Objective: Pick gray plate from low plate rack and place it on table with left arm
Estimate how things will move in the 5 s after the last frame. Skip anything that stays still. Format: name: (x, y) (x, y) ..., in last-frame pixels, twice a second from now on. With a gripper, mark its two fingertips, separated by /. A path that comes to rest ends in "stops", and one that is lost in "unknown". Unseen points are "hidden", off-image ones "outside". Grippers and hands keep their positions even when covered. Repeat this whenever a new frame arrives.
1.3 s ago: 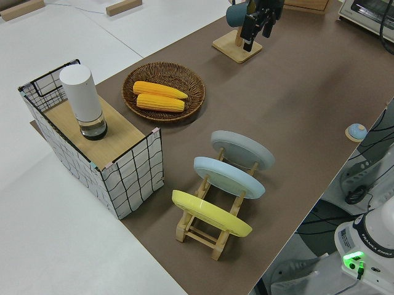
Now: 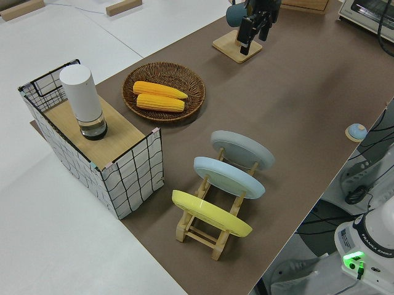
gray plate: (243, 151) (243, 151) (243, 151) (243, 151) (243, 151) (243, 151) (243, 151) (243, 148) (243, 143) (244, 138) (251, 122)
black robot gripper: (244, 53)/(262, 40) (247, 60)/(266, 49) (243, 75)/(260, 70) (236, 105)/(250, 100) (234, 129)/(247, 119) (235, 143)/(247, 129) (237, 150)/(246, 138) (239, 151)/(245, 141) (239, 144)/(244, 136) (240, 137)/(243, 132) (248, 120)/(250, 116)

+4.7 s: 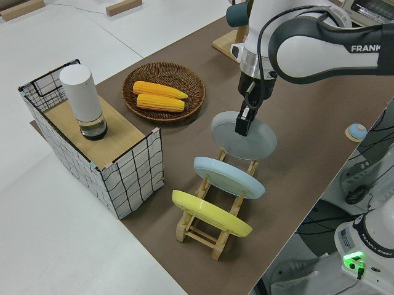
gray plate: (244, 136) (257, 109) (270, 83) (279, 78) (288, 73) (280, 86) (275, 97) (272, 105) (271, 109) stops
black robot gripper: (241, 134)/(243, 130) (254, 108)/(257, 103) (268, 82)/(270, 77) (272, 83)/(275, 77) (277, 84)/(280, 76) (269, 94)/(271, 87) (262, 103)/(268, 93) (260, 109)/(271, 92) (257, 104)/(273, 83) (256, 82)/(274, 63) (254, 59)/(274, 43)

